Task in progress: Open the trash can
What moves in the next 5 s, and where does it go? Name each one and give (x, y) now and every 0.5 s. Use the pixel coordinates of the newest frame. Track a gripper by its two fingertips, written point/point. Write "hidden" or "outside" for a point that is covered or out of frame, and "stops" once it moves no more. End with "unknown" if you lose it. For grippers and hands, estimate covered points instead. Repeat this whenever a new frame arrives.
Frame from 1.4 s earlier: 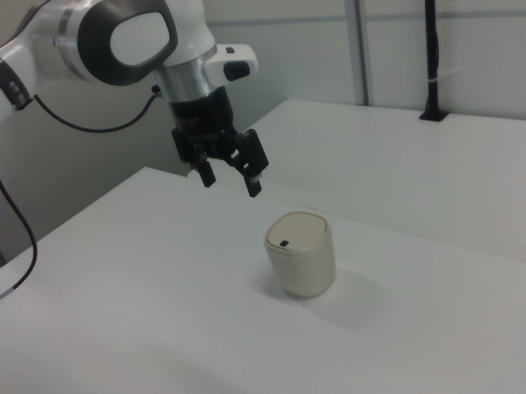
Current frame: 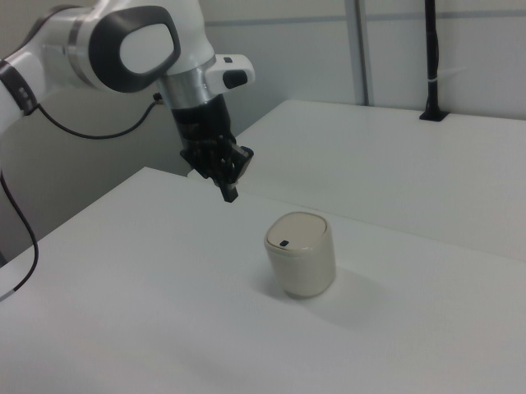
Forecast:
gripper: (234, 198)/(234, 198) (272, 213)/(272, 213) (290, 237)/(289, 237) (287, 247)/(287, 246) (290, 246)/(290, 246) (287, 235)/(286, 235) (273, 215)/(273, 215) (264, 215)/(252, 214) (272, 213)/(239, 208) (274, 208)/(232, 202) (274, 208)/(232, 202)

